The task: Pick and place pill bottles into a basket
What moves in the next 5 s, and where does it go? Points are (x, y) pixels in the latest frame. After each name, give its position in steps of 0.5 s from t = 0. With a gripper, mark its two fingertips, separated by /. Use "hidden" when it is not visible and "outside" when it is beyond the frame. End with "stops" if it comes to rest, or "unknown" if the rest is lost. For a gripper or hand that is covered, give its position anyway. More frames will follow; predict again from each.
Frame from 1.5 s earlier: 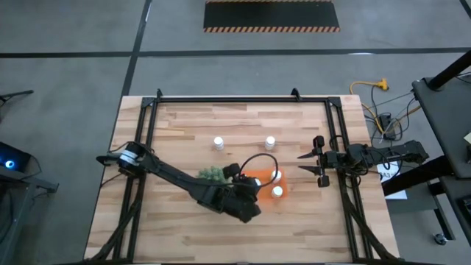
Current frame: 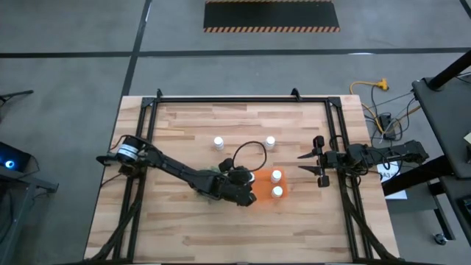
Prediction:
robot's left gripper: (250, 172)/(254, 178) (249, 172)/(254, 178) (249, 172)/(254, 178) (249, 172)/(254, 178) (248, 171)/(255, 179) (248, 171)/(255, 179) (255, 179)/(260, 188) (256, 173)/(259, 183) (257, 175)/(260, 186) (259, 177)/(262, 187) (254, 176)/(257, 186)

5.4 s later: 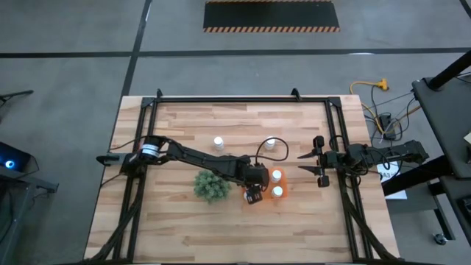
white pill bottle: hidden hidden hidden hidden hidden hidden hidden hidden hidden (270, 180) (246, 173)
robot's left gripper: (255, 176)/(258, 186) (257, 175)/(260, 185) (255, 174)/(259, 184) (256, 178)/(259, 187) (257, 177)/(261, 186) (255, 175)/(258, 182) (258, 174)/(261, 181) (260, 172)/(263, 179) (274, 168)/(277, 176) (278, 172)/(281, 181) (248, 166)/(249, 176)

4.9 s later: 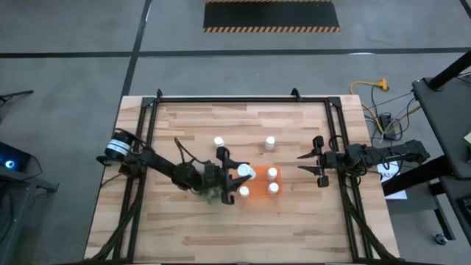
white pill bottle: (247, 172) (245, 180) (245, 175) (246, 170) (246, 166) (248, 159) (250, 149) (250, 141) stops
robot's left gripper: (249, 164)/(250, 174) (248, 171)/(248, 181) (247, 169)/(247, 179) (248, 159)/(248, 167) (248, 156)/(248, 164) (250, 146)/(250, 153) (249, 139)/(250, 146) (247, 128)/(247, 135) stops
robot's right gripper: (298, 166)/(297, 159) (297, 166)/(297, 159) (297, 166)/(297, 159) (300, 162)/(299, 155) (306, 173)/(302, 166) (299, 175)/(297, 166) (272, 163)/(273, 155) (265, 152)/(269, 144) (265, 148)/(269, 141) (263, 150)/(269, 139) (252, 151)/(258, 139)

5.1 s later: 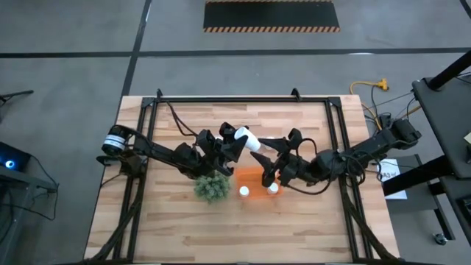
white pill bottle: (247, 139) (247, 140) (247, 138) (247, 137) (247, 135) (249, 135) (255, 138) (261, 141) (263, 153) (262, 166) hidden
robot's left gripper: (246, 126)/(246, 133) (247, 127)/(246, 134) (247, 127)/(246, 134) (247, 127)/(247, 134) (251, 130)/(250, 140) (246, 127)/(246, 137) (234, 128)/(234, 139) (231, 135)/(231, 145) (232, 144)/(231, 155) (229, 154)/(227, 166) (228, 154)/(226, 166)
robot's right gripper: (251, 151)/(258, 140) (250, 150)/(257, 139) (251, 146)/(257, 136) (251, 142)/(256, 134) (251, 144)/(256, 137) (255, 138)/(261, 131) (260, 134)/(265, 128) (267, 143)/(269, 136) (271, 158)/(269, 152) (271, 169)/(266, 164) (269, 180)/(262, 177)

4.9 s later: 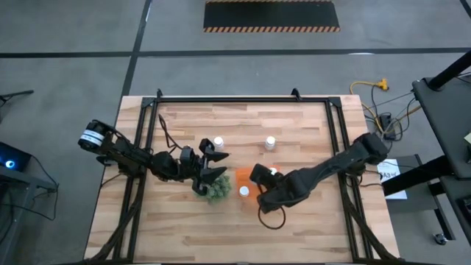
robot's right gripper: (268, 177)/(263, 175) (269, 182)/(262, 180) (268, 186)/(261, 186) (267, 186)/(260, 186) (268, 186)/(259, 187) (268, 186)/(259, 187) (266, 182)/(257, 182) (265, 176)/(259, 170) (259, 153)/(261, 143) (263, 153)/(265, 145) (266, 150)/(269, 142)

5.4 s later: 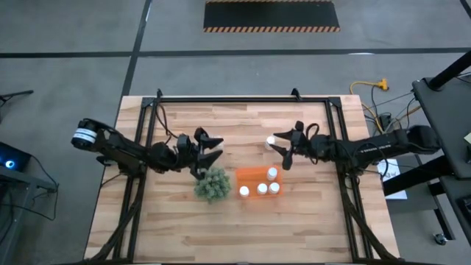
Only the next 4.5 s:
white pill bottle: (270, 143) (270, 143) (270, 143) (270, 143) (270, 143) (271, 141) (269, 142) (271, 158) (268, 170) (261, 175)
robot's left gripper: (223, 139)/(223, 150) (212, 128)/(212, 137) stops
robot's right gripper: (269, 144)/(273, 135) (270, 143)/(276, 129) (267, 144)/(272, 131) (265, 145)/(271, 132) (266, 144)/(272, 132) (268, 141)/(271, 135) (266, 142)/(268, 137) (272, 158)/(271, 151) (268, 170)/(266, 164) (262, 177)/(259, 170)

